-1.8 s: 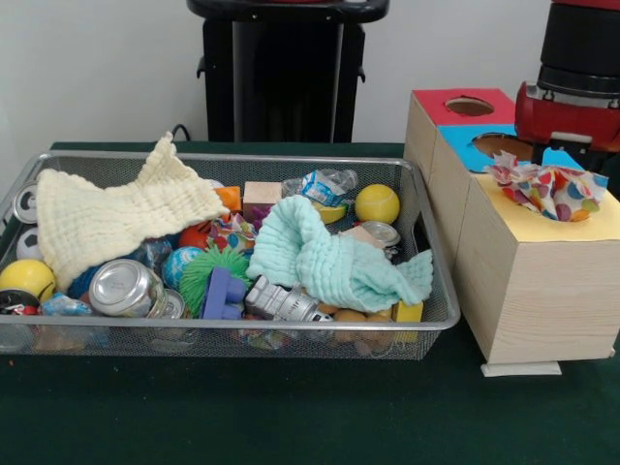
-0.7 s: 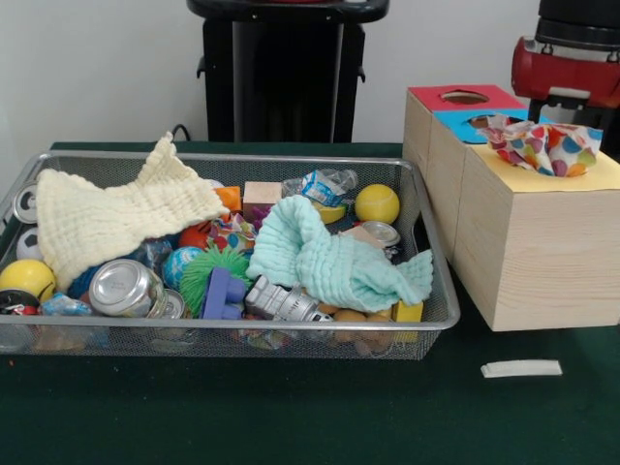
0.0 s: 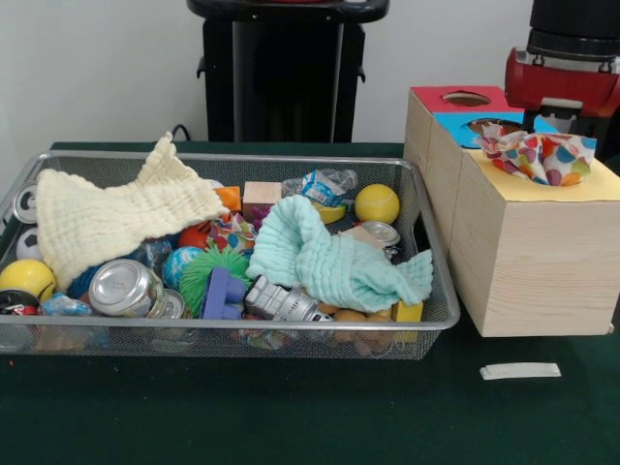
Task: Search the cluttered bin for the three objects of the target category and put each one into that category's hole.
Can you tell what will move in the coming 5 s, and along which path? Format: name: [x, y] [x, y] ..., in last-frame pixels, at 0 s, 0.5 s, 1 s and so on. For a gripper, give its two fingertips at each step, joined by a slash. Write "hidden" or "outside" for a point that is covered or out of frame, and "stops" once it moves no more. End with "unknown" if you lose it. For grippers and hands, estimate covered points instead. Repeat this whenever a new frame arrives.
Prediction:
wooden sorting box with colored lids: [513, 211] [512, 213] [510, 219] [510, 244] stops
crumpled polka-dot paper: [538, 156] [537, 159] [532, 171] [539, 227] stops
gripper: [558, 181]/[523, 177] [557, 185]/[521, 181] [546, 178]/[510, 174] [510, 153]/[471, 147] [515, 100]/[471, 95] [492, 105]/[449, 100] [428, 112]/[387, 105] [389, 108]/[352, 101] [377, 107]/[342, 100] [337, 110]/[304, 103] [310, 114]/[277, 106]

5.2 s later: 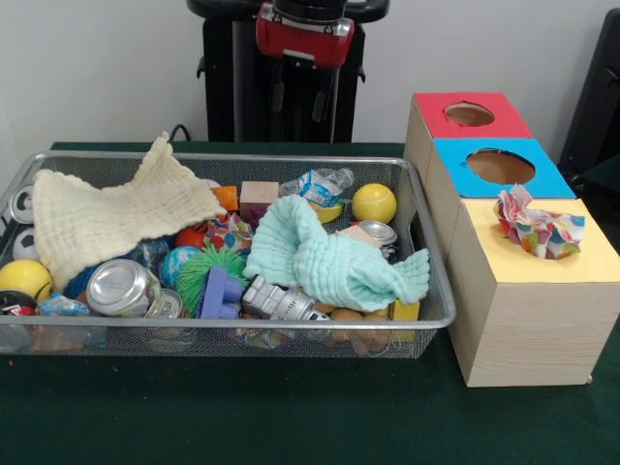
crushed plastic bottle: [319, 186] [319, 186] [319, 186] [322, 189] [327, 194] stops
gripper: [309, 116]/[276, 109] [285, 127]/[252, 120] [261, 138]/[229, 131] [266, 179]/[236, 175] [264, 194]/[234, 190] [256, 189]/[226, 185] [236, 162]/[204, 157] [234, 174]/[200, 168] [239, 192]/[204, 187] [246, 204]/[212, 200] [250, 211]/[217, 207]

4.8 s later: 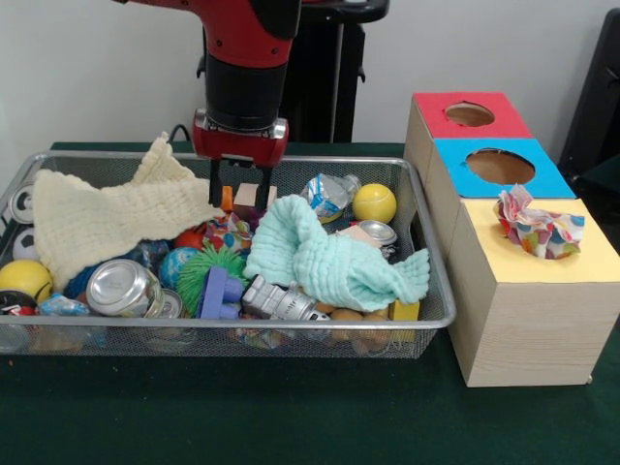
gripper: [249, 209]/[216, 206] [247, 214]/[214, 210] [237, 222]/[202, 217] [240, 230]/[206, 226] [246, 244]/[213, 241] [247, 251]/[214, 248] [249, 250]/[215, 247] [249, 249]/[215, 246] [249, 249]/[215, 246] [233, 247]/[233, 247] [233, 247]/[233, 247]

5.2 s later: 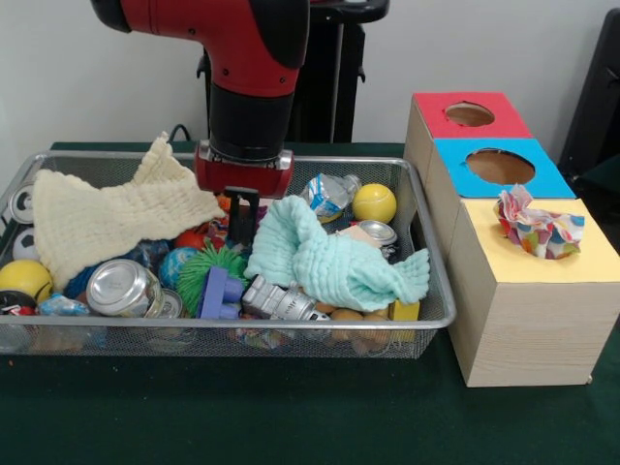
gripper: [236, 245]/[236, 245] [227, 213]/[227, 213] [223, 194]/[223, 194] [246, 202]/[208, 197] [257, 208]/[220, 203] [253, 210]/[218, 206] [245, 210]/[210, 205] [246, 213]/[212, 209] [249, 224]/[216, 220] [246, 223]/[213, 219] [231, 202]/[195, 196]

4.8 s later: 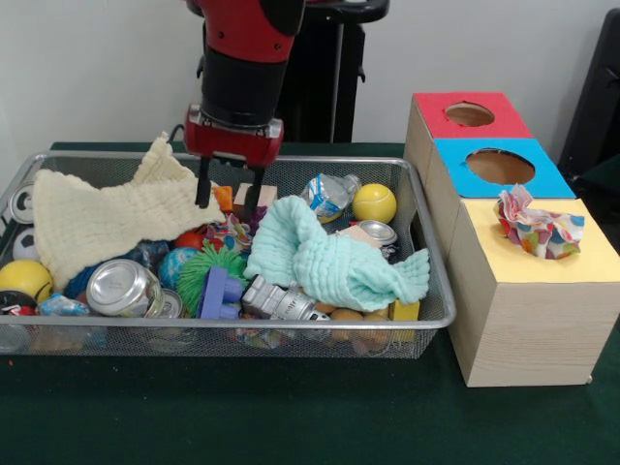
crumpled polka-dot paper: [229, 234] [229, 234] [229, 234] [229, 234] [229, 234] [229, 235] [233, 239] [234, 242] [236, 245] [238, 244] [239, 233]
gripper: [239, 215]/[205, 210] [223, 195]/[186, 188] [215, 205]/[178, 198] [226, 219]/[191, 213] [246, 222]/[211, 218] [248, 224]/[213, 219] [243, 243]/[210, 239] [245, 257]/[212, 254] [232, 256]/[224, 255] [229, 253]/[229, 253] [227, 231]/[227, 231]

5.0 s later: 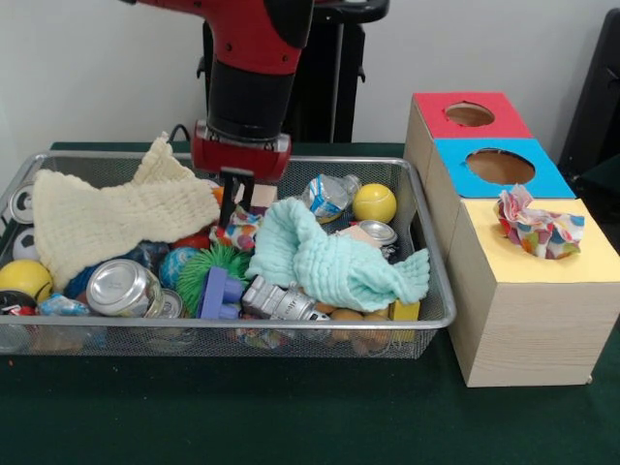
crumpled polka-dot paper: [239, 233] [247, 220] [263, 203] [298, 183] [348, 159] [391, 136] [430, 120] [484, 115] [518, 125] [510, 145] [531, 152]
gripper: [227, 236]/[227, 236] [233, 207]/[233, 207] [243, 195]/[243, 195] [281, 171]/[281, 171] [329, 147]/[329, 147] [379, 122]/[379, 122] [405, 107]/[405, 107] [470, 100]/[470, 100] [515, 104]/[515, 104] [499, 129]/[499, 129] [506, 139]/[506, 139]

